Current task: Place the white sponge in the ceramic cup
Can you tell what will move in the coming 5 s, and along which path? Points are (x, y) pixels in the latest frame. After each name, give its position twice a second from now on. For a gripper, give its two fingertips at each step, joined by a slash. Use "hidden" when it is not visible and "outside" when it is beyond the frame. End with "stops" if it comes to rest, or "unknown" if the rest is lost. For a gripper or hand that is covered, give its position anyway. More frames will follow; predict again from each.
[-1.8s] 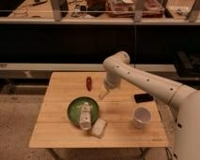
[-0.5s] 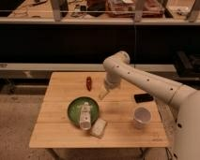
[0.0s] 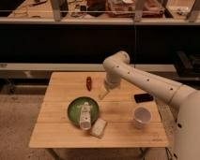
robot's right gripper: (116, 89)/(101, 99) (116, 89)/(101, 99) (115, 98)/(100, 108) (113, 102)/(99, 112) (116, 108)/(102, 116) (112, 108)/(99, 117) (110, 113)/(97, 122) (108, 115)/(96, 124) (109, 116)/(96, 126) (106, 117)/(97, 124) (107, 117)/(98, 125)

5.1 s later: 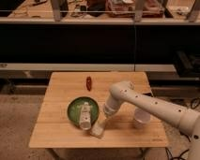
white sponge: (99, 128) (98, 129) (97, 129) (100, 126) (103, 118) (110, 109) (119, 105) (127, 104) (131, 102) (146, 101) (148, 104)
robot's right gripper: (107, 117)/(98, 125) (107, 119)/(99, 125) (103, 120)/(102, 121) (105, 116)/(104, 117) (109, 108)/(108, 109) (117, 101)/(116, 102) (127, 98)/(125, 98) (136, 98)/(135, 98) (140, 95)/(139, 96) (157, 96)/(155, 96) (160, 105)/(158, 105)

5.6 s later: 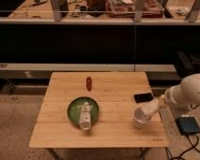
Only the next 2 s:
white sponge: (150, 108) (150, 109) (148, 110) (146, 111) (146, 111)
robot's right gripper: (162, 104)/(161, 104) (161, 106)/(160, 106) (159, 106)/(158, 106) (159, 105)/(150, 106) (165, 103)/(143, 106)

